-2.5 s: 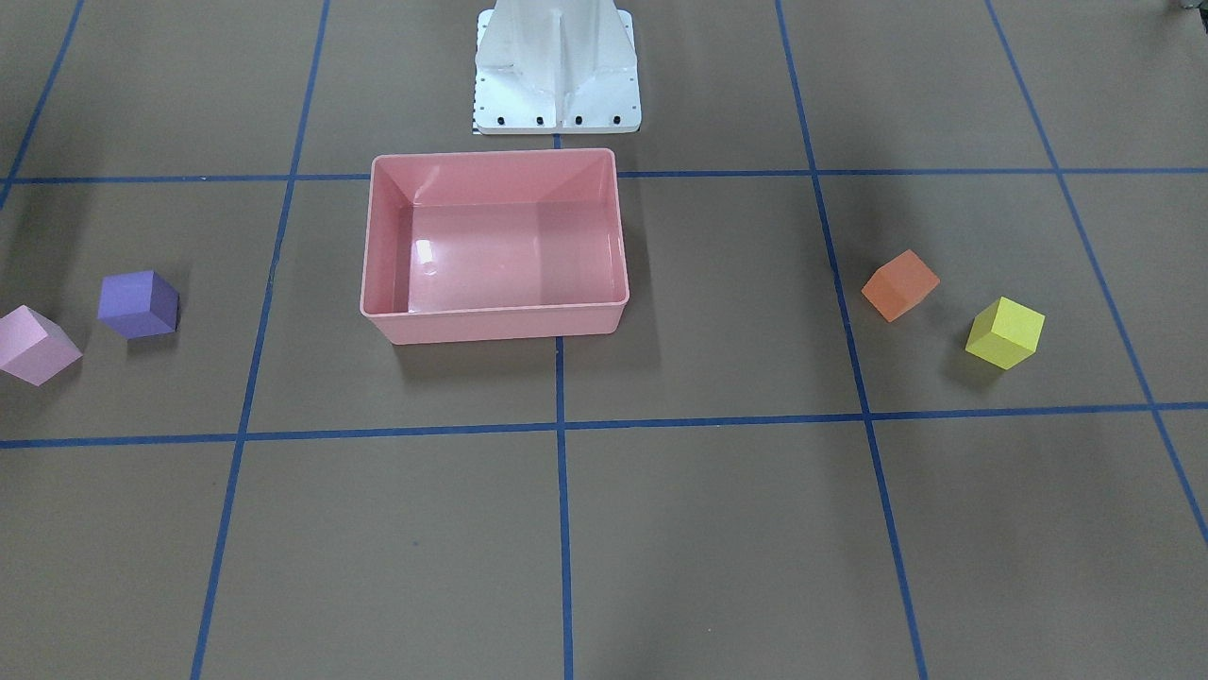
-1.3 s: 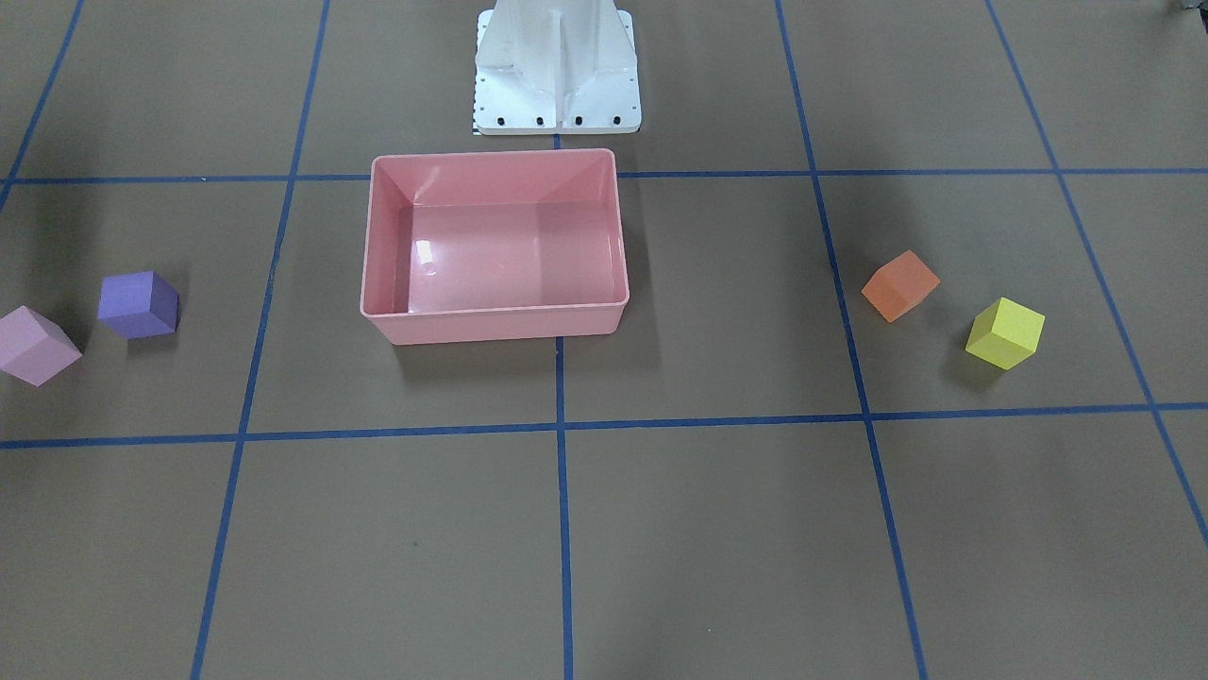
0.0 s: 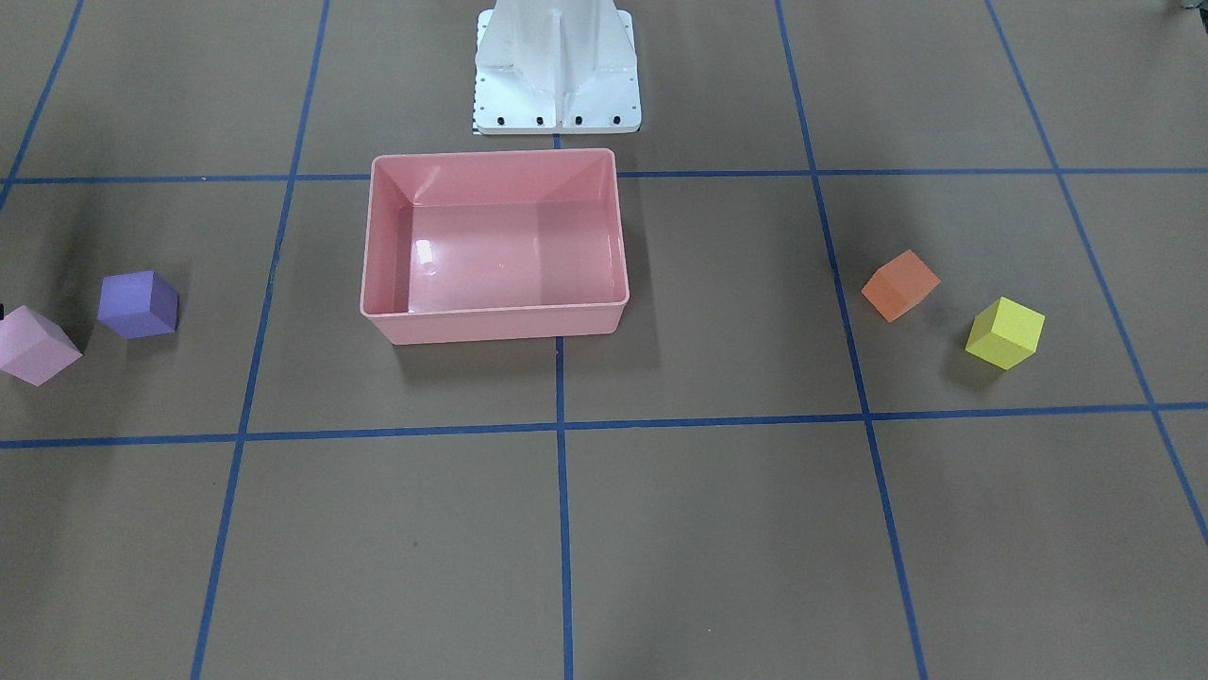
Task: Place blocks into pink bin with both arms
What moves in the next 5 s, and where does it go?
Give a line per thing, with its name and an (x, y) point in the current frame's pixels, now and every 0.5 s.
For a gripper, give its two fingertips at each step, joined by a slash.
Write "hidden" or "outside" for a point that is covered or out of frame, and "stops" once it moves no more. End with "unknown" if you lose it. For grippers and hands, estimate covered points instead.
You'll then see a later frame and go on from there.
light pink block: (36, 346) (36, 346) (36, 346) (36, 346) (36, 348) (34, 346) (22, 325) (10, 305) (33, 278) (93, 245) (152, 212)
robot's left gripper: outside outside outside outside outside outside outside (1198, 257)/(1128, 252) (1082, 231)/(1024, 243) (981, 242)/(927, 263) (946, 256)/(893, 278)
robot's right gripper: outside (48, 322)/outside (49, 322)/outside (43, 322)/outside (45, 326)/outside (45, 333)/(4, 360) outside outside (20, 277)/outside (92, 245)/(39, 256) (167, 211)/(116, 221)

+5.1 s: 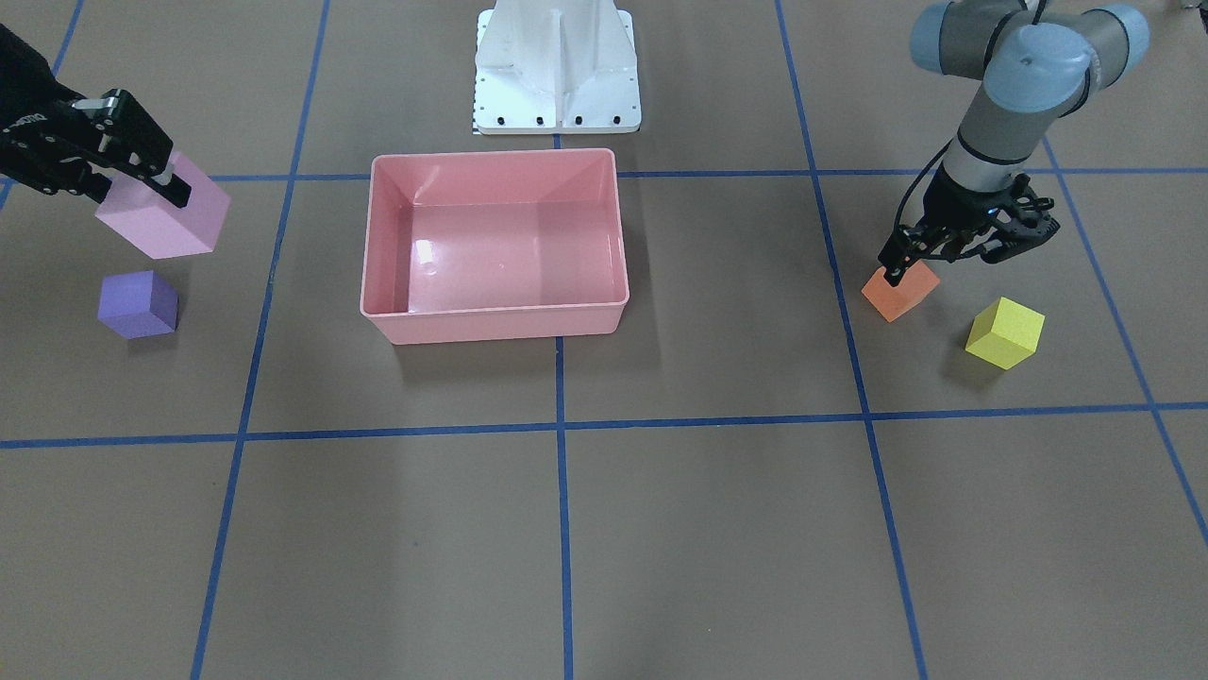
light pink block: (162, 206) (227, 183) (293, 175) (358, 168) (398, 167) (424, 179) (483, 220) (542, 261) (572, 281) stops
orange block: (900, 285) (900, 285) (900, 285) (900, 285) (896, 284) (886, 278) (872, 257) (857, 237) (759, 194) (636, 157) (592, 158)
robot's left gripper: (944, 260)/(892, 281) (940, 269)/(888, 289) (937, 271)/(885, 291) (933, 272)/(881, 293) (919, 280)/(884, 294) (909, 272)/(877, 285) (912, 266)/(879, 279) (908, 240)/(875, 255) (798, 181)/(760, 199) (611, 135)/(570, 151) (562, 137)/(520, 152)
robot's right gripper: (184, 205)/(133, 214) (251, 181)/(201, 191) (324, 168)/(274, 178) (397, 162)/(349, 171) (428, 163)/(381, 172) (441, 170)/(396, 178) (483, 177)/(414, 182) (469, 187)/(394, 192) (335, 245)/(254, 251) (187, 276)/(97, 286) (104, 302)/(14, 310)

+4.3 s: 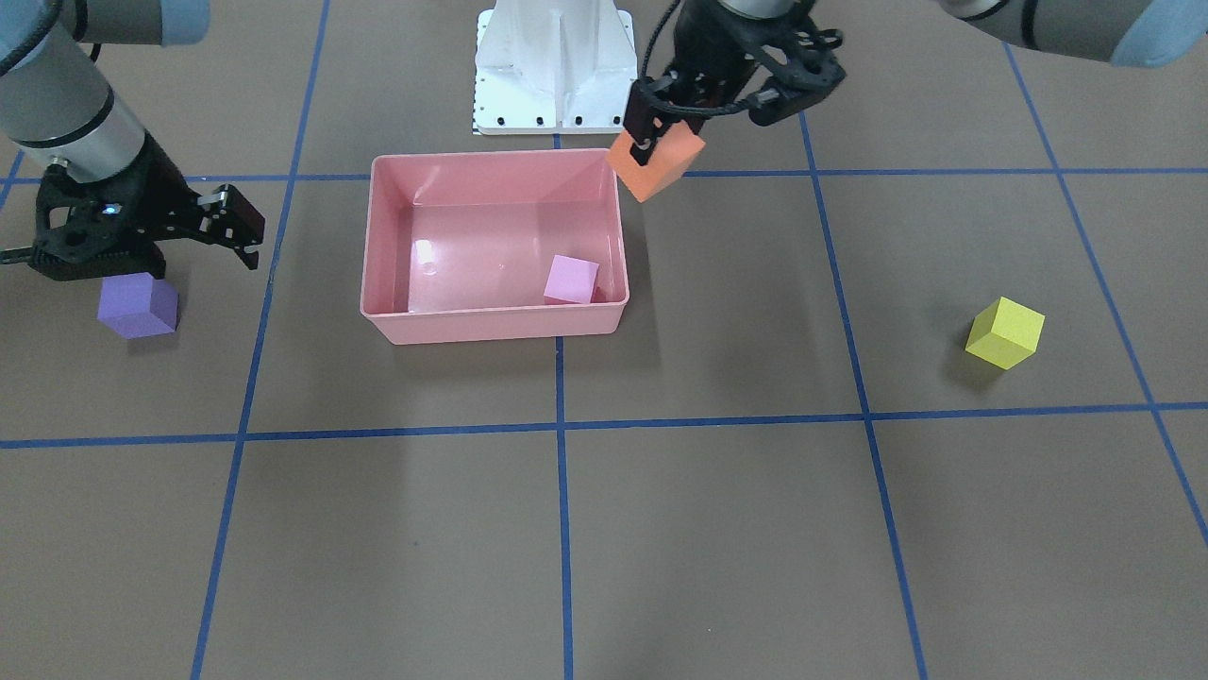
orange block: (655, 157) (611, 157) (566, 158) (535, 159) (530, 161) (525, 165) (514, 180) (497, 202) (476, 230) stops
purple block: (138, 304) (138, 304) (138, 304) (138, 304) (138, 304) (138, 304) (138, 304) (139, 305) (143, 302) (142, 287) (187, 269)
robot's left gripper: (679, 143)/(639, 160) (571, 135)/(529, 150) (559, 142)/(518, 157) (559, 148)/(518, 163) (553, 147)/(512, 162) (549, 153)/(509, 169) (530, 162)/(490, 176) (534, 157)/(474, 177) (537, 157)/(471, 176) (622, 161)/(553, 173) (820, 199)/(744, 199)
robot's right gripper: (252, 266)/(166, 275) (123, 286)/(31, 296) (105, 317)/(20, 327) (141, 302)/(64, 315) (158, 297)/(84, 309) (157, 296)/(84, 306) (158, 295)/(85, 306) (161, 296)/(92, 306) (160, 297)/(112, 306) (135, 284)/(83, 294) (203, 252)/(149, 263)

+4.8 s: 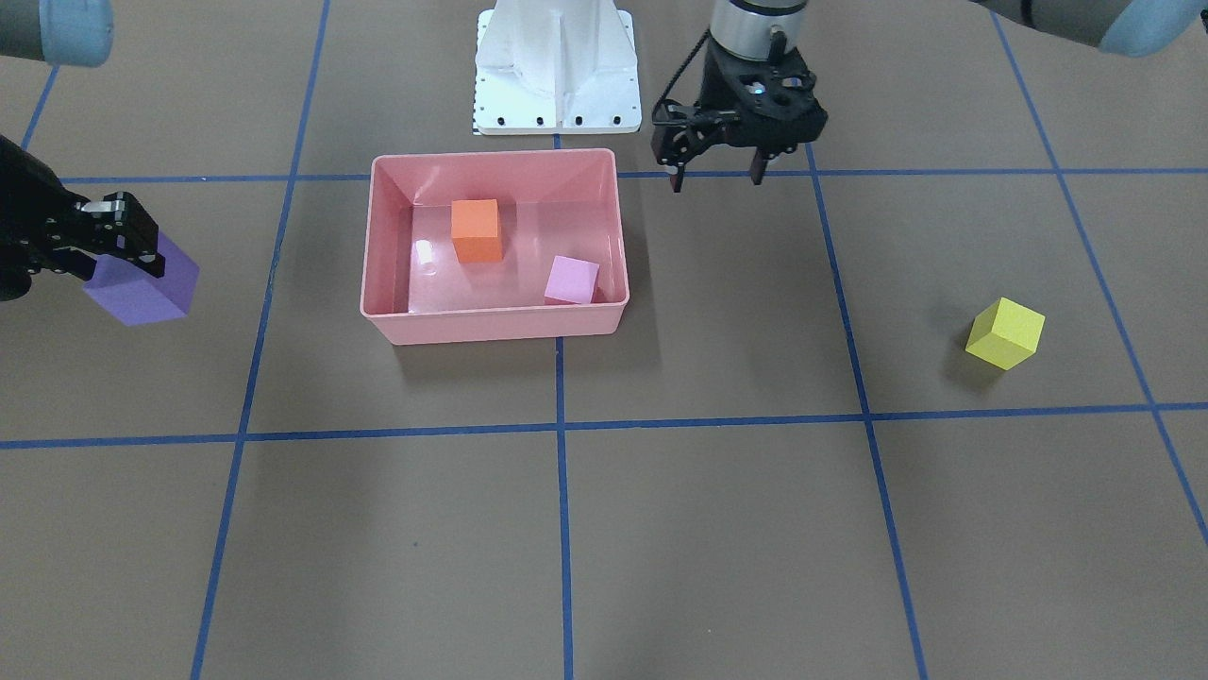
purple block: (142, 278) (268, 254) (380, 237) (480, 225) (492, 223) (504, 222) (516, 222) (519, 234) (522, 247) (525, 257) (525, 257)
robot's left gripper: (756, 183)/(683, 189) (905, 230)/(827, 221) (982, 283)/(907, 260) (1025, 329)/(954, 302) (1064, 342)/(994, 317) (1069, 345)/(1000, 322) (1070, 346)/(1001, 323) (1070, 347)/(1002, 325) (1070, 346)/(1001, 327) stops
robot's right gripper: (161, 271)/(109, 279) (285, 234)/(232, 248) (426, 225)/(378, 239) (503, 215)/(459, 226) (526, 216)/(485, 226) (530, 215)/(490, 225) (533, 211)/(494, 221) (538, 208)/(493, 220) (549, 199)/(482, 217) stops

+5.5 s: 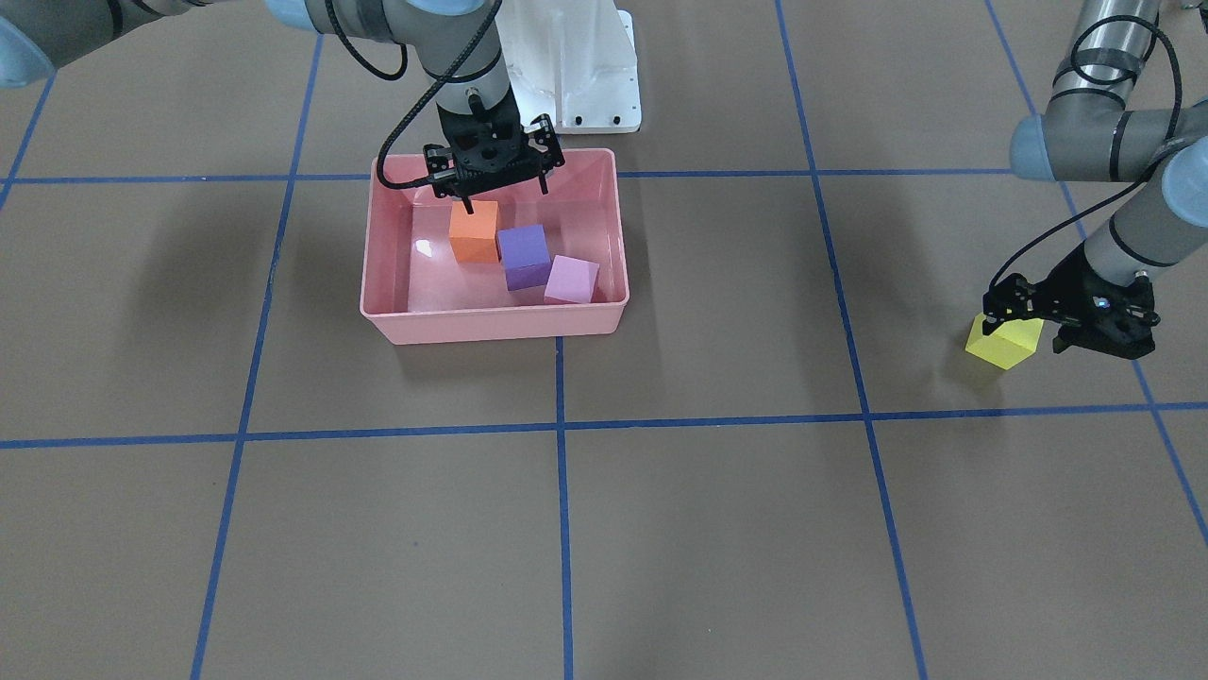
yellow block: (1004, 332) (1002, 336) (996, 307) (989, 276) (942, 246) (775, 220) (609, 193) (538, 187) (537, 198) (536, 209) (536, 210)
robot's left gripper: (1051, 347)/(986, 330) (1036, 345)/(972, 327) (1031, 341)/(972, 325) (1015, 306)/(975, 295) (983, 246)/(938, 238) (748, 188)/(703, 187) (571, 162)/(525, 165) (566, 186)/(523, 191) (587, 174)/(517, 176) (716, 149)/(637, 148) (1055, 215)/(956, 212)
robot's right gripper: (542, 196)/(474, 213) (538, 198)/(470, 215) (539, 196)/(471, 214) (530, 197)/(460, 215) (421, 236)/(342, 253) (234, 275)/(145, 299) (73, 270)/outside outside outside outside outside

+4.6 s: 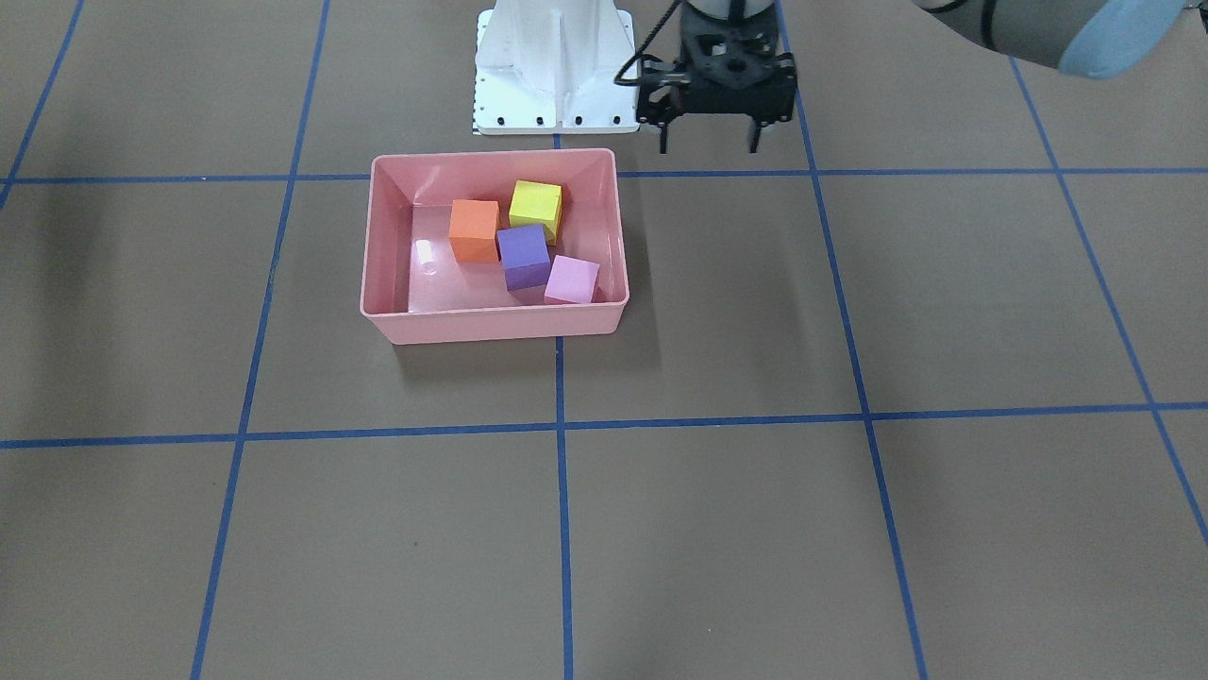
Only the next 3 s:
robot's left gripper: (745, 151)/(664, 150) (1092, 225)/(991, 219) outside outside outside outside outside

